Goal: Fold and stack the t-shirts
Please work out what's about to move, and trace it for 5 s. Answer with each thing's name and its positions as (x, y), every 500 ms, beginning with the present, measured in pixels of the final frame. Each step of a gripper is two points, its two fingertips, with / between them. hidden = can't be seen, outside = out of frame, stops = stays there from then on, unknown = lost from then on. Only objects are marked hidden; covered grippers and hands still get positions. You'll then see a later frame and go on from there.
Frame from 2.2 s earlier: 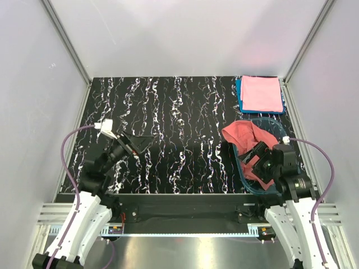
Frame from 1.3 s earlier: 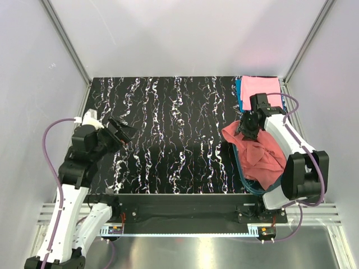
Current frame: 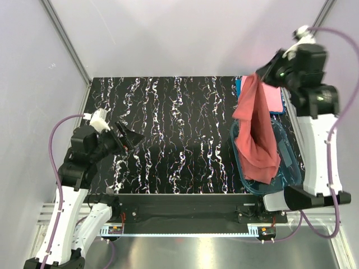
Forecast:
coral red t-shirt: (256, 133) (238, 90) (195, 130) (190, 140) (190, 140) (190, 140) (181, 144) (163, 153) (161, 157) (186, 152) (186, 152)
robot's left gripper: (131, 140)/(144, 135) (120, 137)/(134, 133) (113, 139)/(126, 133) (147, 150)/(160, 142) (155, 153)/(163, 145) (160, 152)/(163, 149) (158, 151)/(158, 151) (118, 137)/(118, 137) (110, 86)/(120, 80) (124, 122)/(137, 115) (138, 176)/(153, 169)
robot's right gripper: (258, 71)/(258, 71) outside (164, 54)/(167, 58) (198, 109)/(207, 111) (194, 161)/(203, 160) (182, 173)/(192, 171) (190, 175)/(190, 175) (198, 141)/(198, 141) (208, 102)/(222, 106) (208, 132)/(221, 132) (207, 164)/(221, 162)

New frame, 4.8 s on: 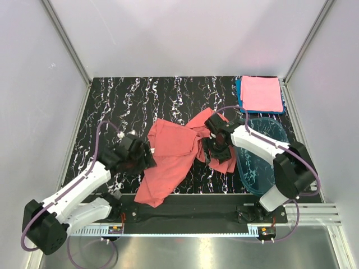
coral red t-shirt: (186, 152) (186, 152) (179, 152) (171, 153) (166, 158) stops
robot's left gripper: (141, 170)/(155, 164) (141, 183)/(155, 176) (151, 171)/(151, 171) (126, 142)/(126, 142) (116, 136)/(125, 129) (115, 149)/(128, 139) (115, 154)/(128, 144) (114, 155)/(128, 145) (111, 158)/(125, 147) (104, 156)/(114, 144) (120, 152)/(120, 151)
robot's right gripper: (206, 164)/(219, 163) (212, 164)/(225, 161) (217, 162)/(217, 162) (211, 142)/(211, 142) (196, 138)/(207, 137) (194, 158)/(199, 158) (195, 162)/(201, 163) (193, 161)/(198, 163) (198, 165)/(198, 165) (206, 153)/(206, 153) (208, 155)/(208, 155)

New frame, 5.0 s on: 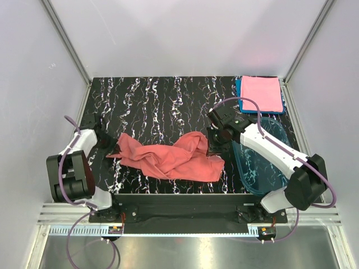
coral red t-shirt: (168, 159) (170, 159) (172, 160) (173, 160) (173, 160) (173, 160) (173, 160) (169, 156) (149, 142) (167, 154) (171, 158)
robot's left gripper: (120, 151)/(120, 151) (131, 149)/(131, 149) (136, 141)/(143, 135) (126, 159)/(136, 153) (133, 172)/(144, 167) (138, 167)/(148, 162) (141, 166)/(146, 163) (138, 140)/(138, 140) (99, 112)/(99, 112) (119, 154)/(119, 154) (132, 165)/(135, 163)
robot's right gripper: (208, 155)/(208, 155) (210, 155)/(210, 155) (211, 157)/(211, 157) (210, 157)/(210, 157) (211, 160)/(211, 160) (211, 160)/(211, 160) (211, 160)/(211, 160) (218, 159)/(218, 159) (231, 142)/(231, 142) (246, 135)/(246, 135) (243, 141)/(243, 141)

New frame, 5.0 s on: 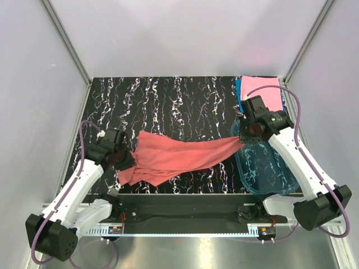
coral red t-shirt: (171, 158) (171, 158) (157, 145) (139, 126) (125, 122) (127, 127) (144, 148) (141, 120) (157, 145) (158, 155) (158, 152)
robot's left gripper: (132, 165)/(136, 163) (133, 162)/(133, 162) (95, 99)/(95, 99) (24, 85)/(24, 85) (21, 59)/(21, 59) (39, 70)/(39, 70) (81, 95)/(81, 95) (78, 45)/(78, 45) (91, 138)/(91, 138) (126, 179)/(126, 179) (120, 148)/(120, 148)
robot's right gripper: (243, 141)/(243, 141) (241, 142)/(241, 142) (244, 126)/(244, 126) (259, 86)/(259, 86) (236, 88)/(236, 88) (231, 125)/(231, 125) (235, 146)/(235, 146) (223, 109)/(223, 109) (225, 138)/(225, 138) (215, 170)/(215, 170) (212, 142)/(212, 142)

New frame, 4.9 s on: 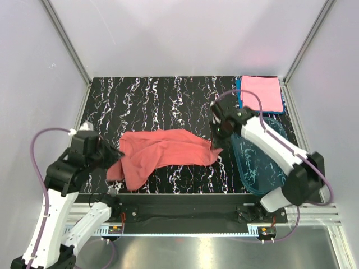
coral red t-shirt: (158, 154) (160, 140) (153, 138) (150, 135) (149, 138) (152, 164) (155, 160) stops
robot's left gripper: (123, 153)/(123, 153) (94, 126)/(94, 126) (92, 115)/(92, 115) (89, 110)/(89, 110) (83, 111)/(83, 111) (96, 117)/(96, 117) (112, 116)/(112, 116) (113, 126)/(113, 126) (113, 131)/(113, 131) (112, 133)/(112, 133) (111, 135)/(111, 135)
robot's right gripper: (213, 149)/(213, 149) (205, 96)/(207, 96) (194, 121)/(204, 119) (157, 159)/(168, 149) (168, 148)/(168, 148) (175, 148)/(176, 148) (186, 139)/(194, 137) (160, 186)/(169, 184) (161, 185)/(169, 187) (165, 181)/(169, 183) (170, 180)/(170, 180)

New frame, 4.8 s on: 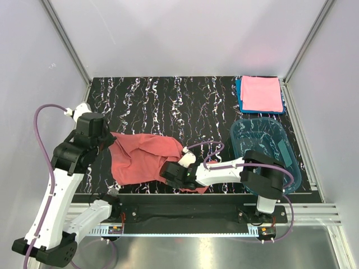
coral red t-shirt: (156, 162) (159, 157) (166, 147) (162, 117) (150, 86) (141, 79) (140, 109) (143, 116) (139, 72) (129, 81) (132, 122)
robot's left gripper: (111, 135)/(111, 135) (108, 137)/(108, 137) (93, 115)/(93, 115) (90, 70)/(90, 70) (63, 18)/(63, 18) (18, 24)/(18, 24) outside (81, 41)/(81, 41) (53, 12)/(53, 12) outside (42, 14)/(42, 14)
robot's right gripper: (168, 180)/(168, 181) (180, 170)/(180, 170) (229, 134)/(229, 134) (241, 65)/(241, 65) (239, 37)/(239, 37) (264, 38)/(264, 38) (248, 71)/(248, 71) (218, 73)/(218, 73) (229, 49)/(229, 49) (260, 58)/(260, 58) (236, 73)/(236, 73)

